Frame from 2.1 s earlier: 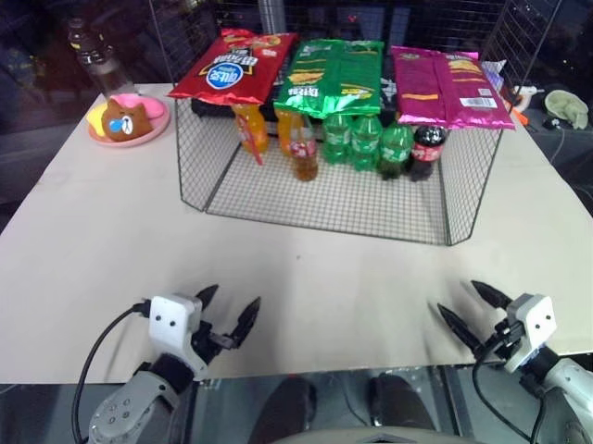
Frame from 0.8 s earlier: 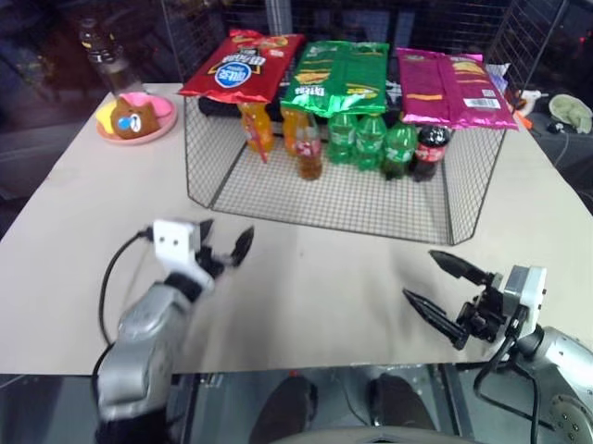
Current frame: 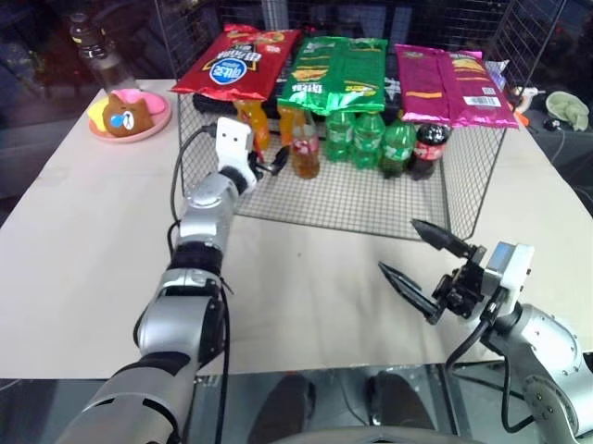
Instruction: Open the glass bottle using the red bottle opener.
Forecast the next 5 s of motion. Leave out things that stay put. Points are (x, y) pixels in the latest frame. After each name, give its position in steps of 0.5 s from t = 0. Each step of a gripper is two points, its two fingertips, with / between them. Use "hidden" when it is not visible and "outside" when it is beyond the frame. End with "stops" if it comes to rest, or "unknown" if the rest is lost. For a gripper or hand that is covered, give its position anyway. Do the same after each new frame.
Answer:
red bottle opener: (252, 138) (246, 135) (233, 132) (266, 144) (353, 172) (360, 193) (378, 224) (380, 232) (381, 238) stops
left gripper: (250, 145)/(288, 146) (248, 144)/(255, 144) (232, 144)/(239, 144) (275, 152)/(282, 151) (380, 187)/(386, 190) (385, 212)/(391, 216) (401, 249)/(408, 253) (401, 249)/(407, 253) (396, 241)/(403, 246) (391, 238)/(397, 243) (387, 237)/(394, 241)
right gripper: (378, 262)/(411, 220) (380, 266)/(414, 228) (380, 266)/(414, 228) (375, 251)/(407, 220) (364, 244)/(392, 223) (384, 226)/(406, 206) (381, 213)/(392, 203) (380, 220)/(387, 215) (381, 225)/(387, 221) (381, 224)/(389, 217) (381, 219)/(393, 209)

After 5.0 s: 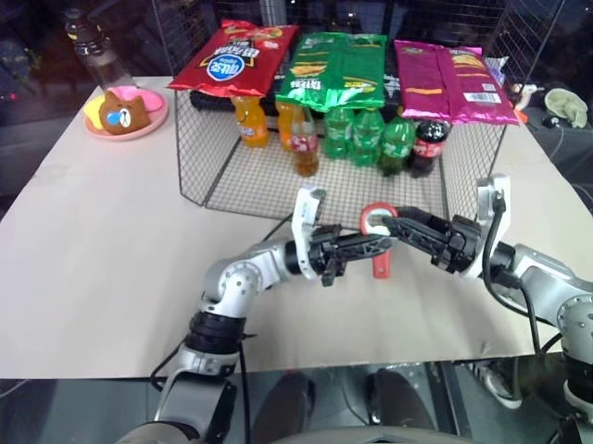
red bottle opener: (380, 237) (382, 232) (385, 228) (386, 228) (389, 231) (403, 229) (440, 205) (433, 209) (432, 206) stops
glass bottle of amber drink: (305, 146) (305, 146) (305, 146) (305, 146) (305, 146) (305, 146) (306, 146) (310, 143) (310, 142) (310, 141) (325, 163)
left gripper: (387, 237)/(394, 241) (391, 231)/(398, 235) (395, 227)/(401, 230) (398, 228)/(405, 231) (401, 226)/(407, 233) (386, 204)/(399, 220) (317, 147)/(350, 161) (296, 141)/(328, 148) (299, 137)/(328, 143) (298, 133)/(324, 137) (315, 153)/(340, 165)
right gripper: (381, 219)/(393, 209) (390, 240)/(398, 231) (398, 269)/(401, 259) (369, 268)/(382, 250) (374, 260)/(380, 255) (387, 256)/(393, 251) (417, 231)/(423, 226) (413, 233)/(419, 228) (412, 230)/(418, 225) stops

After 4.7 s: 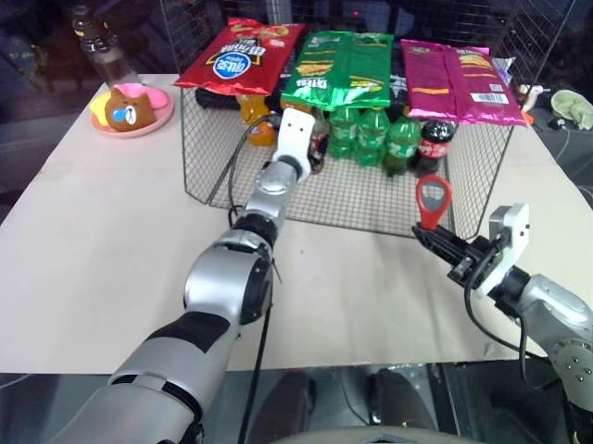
red bottle opener: (432, 205) (432, 200) (432, 196) (432, 196) (433, 194) (404, 197) (378, 201) (373, 203) (375, 198) (395, 176) (413, 162)
glass bottle of amber drink: (312, 142) (334, 177) (345, 207) (349, 228) (350, 235) (351, 235) stops
metal bottle cap: hidden (337, 147) (343, 164) (352, 189) (356, 197) (360, 197) (360, 197) (356, 198) (359, 197) (342, 239) (332, 303)
left gripper: (301, 133)/(326, 137) (325, 167)/(349, 184) (336, 190)/(361, 218) (341, 197)/(369, 232) (346, 202)/(372, 233) (351, 204)/(374, 229) (352, 204)/(375, 229) (349, 206)/(372, 231) (351, 207)/(373, 232) (355, 205)/(375, 229) (358, 203)/(376, 227)
right gripper: (411, 228)/(418, 224) (412, 224)/(419, 219) (413, 220)/(419, 215) (414, 219)/(420, 214) (415, 216)/(422, 211) (400, 210)/(407, 203) (385, 207)/(388, 193) (381, 206)/(383, 192) (389, 197)/(385, 181) (406, 179)/(407, 159) (422, 169)/(426, 148)

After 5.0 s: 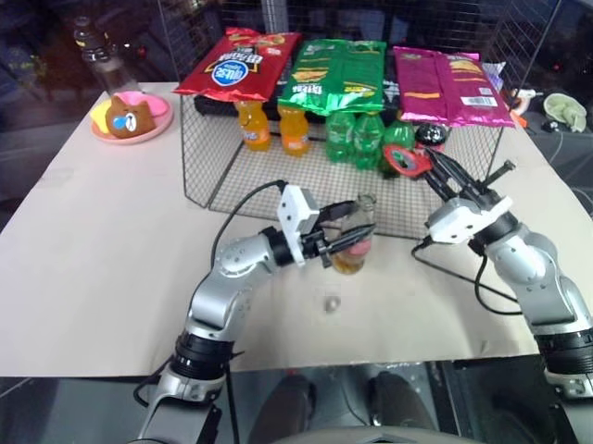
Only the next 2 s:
red bottle opener: (413, 162) (408, 200) (403, 239) (407, 253) (409, 255)
metal bottle cap: (332, 303) (362, 308) (393, 313) (404, 315) (407, 315)
left gripper: (358, 203)/(376, 227) (348, 219)/(367, 249) (338, 234)/(358, 271) (304, 252)/(327, 287) (253, 261)/(281, 287)
right gripper: (422, 169)/(426, 148) (414, 212)/(422, 195) (407, 255)/(417, 243) (416, 283)/(435, 266) (449, 293)/(470, 271)

